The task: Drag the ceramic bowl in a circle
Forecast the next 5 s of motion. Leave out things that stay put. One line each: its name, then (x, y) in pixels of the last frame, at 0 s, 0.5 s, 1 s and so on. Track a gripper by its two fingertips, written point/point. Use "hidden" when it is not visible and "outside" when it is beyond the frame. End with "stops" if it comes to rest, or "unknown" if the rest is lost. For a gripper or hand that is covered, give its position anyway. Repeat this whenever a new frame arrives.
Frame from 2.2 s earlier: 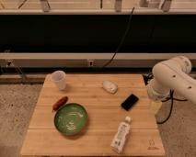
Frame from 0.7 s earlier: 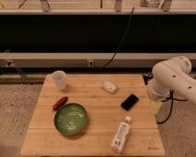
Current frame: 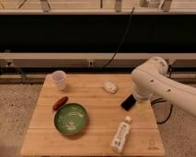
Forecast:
robot's right gripper: (140, 115)/(133, 93) (133, 116)/(124, 94) (128, 116)/(116, 95) (123, 118)/(109, 98) (118, 118)/(103, 99) (115, 118)/(99, 101) (114, 119)/(95, 104) (111, 120)/(92, 107) (106, 121)/(86, 109) (103, 122)/(82, 112) (100, 124)/(80, 115)

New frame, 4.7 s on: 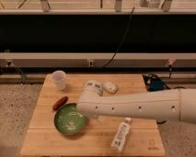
robot's right gripper: (101, 123)/(81, 113) (99, 125)/(79, 115) (98, 125)/(78, 117) (97, 126)/(77, 118) (97, 126)/(76, 119) (96, 126)/(76, 120) (96, 127)/(75, 122) (95, 128)/(74, 123) (94, 128)/(75, 124) (93, 128)/(76, 125) (87, 126)/(83, 125)

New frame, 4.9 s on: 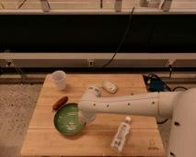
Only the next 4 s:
green ceramic bowl: (71, 119) (69, 121) (68, 121) (66, 121) (65, 119) (66, 119) (68, 119) (70, 119) (70, 120)
robot's right gripper: (88, 127)/(82, 125) (84, 126)/(83, 126) (85, 126)/(84, 126) (83, 126)/(82, 126) (81, 123)/(79, 123) (83, 123)/(82, 123) (85, 124)/(84, 124) (85, 124)/(84, 123) (86, 125)/(85, 125)

